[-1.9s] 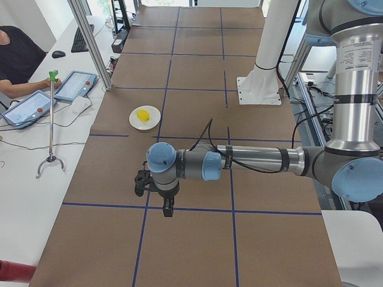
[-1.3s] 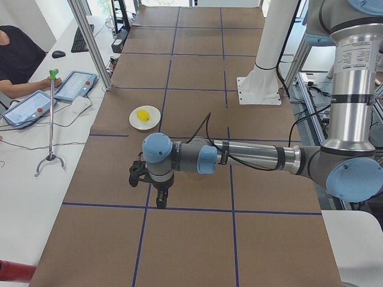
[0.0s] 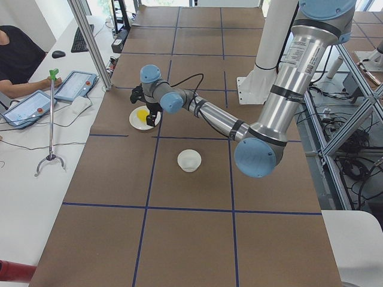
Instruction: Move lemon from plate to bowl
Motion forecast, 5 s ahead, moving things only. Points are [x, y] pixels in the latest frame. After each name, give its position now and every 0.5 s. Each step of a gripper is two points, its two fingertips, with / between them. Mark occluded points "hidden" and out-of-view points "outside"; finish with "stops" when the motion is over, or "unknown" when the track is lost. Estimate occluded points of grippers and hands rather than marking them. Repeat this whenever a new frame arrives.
yellow lemon: [143, 115] [143, 115] [143, 115] [143, 115] [143, 115] [143, 115] [142, 115] [150, 120] [161, 126] [174, 136] [186, 149]
black robot gripper: [150, 126]/[153, 121] [145, 117]/[147, 113] [140, 116]/[142, 112] [140, 118]/[142, 114] [141, 121]/[143, 115] [142, 122]/[144, 116] [140, 121]/[143, 115] [150, 126]/[152, 120] [163, 133]/[165, 126] [178, 144]/[179, 136] [191, 157]/[192, 149]

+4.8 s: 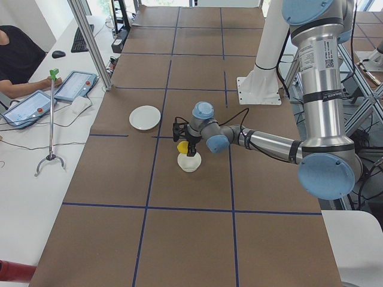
yellow lemon: [185, 148] [187, 151] [190, 155] [191, 157] [192, 159] hidden hidden hidden hidden hidden hidden
black robot gripper: [190, 156]/[191, 148] [193, 160]/[194, 151] [195, 163]/[196, 155] [192, 164]/[194, 156] [190, 165]/[192, 157] [183, 174]/[186, 167] [175, 187]/[178, 180] [166, 200]/[169, 194] [168, 207]/[171, 200] [170, 214]/[173, 207] [171, 216]/[173, 209]

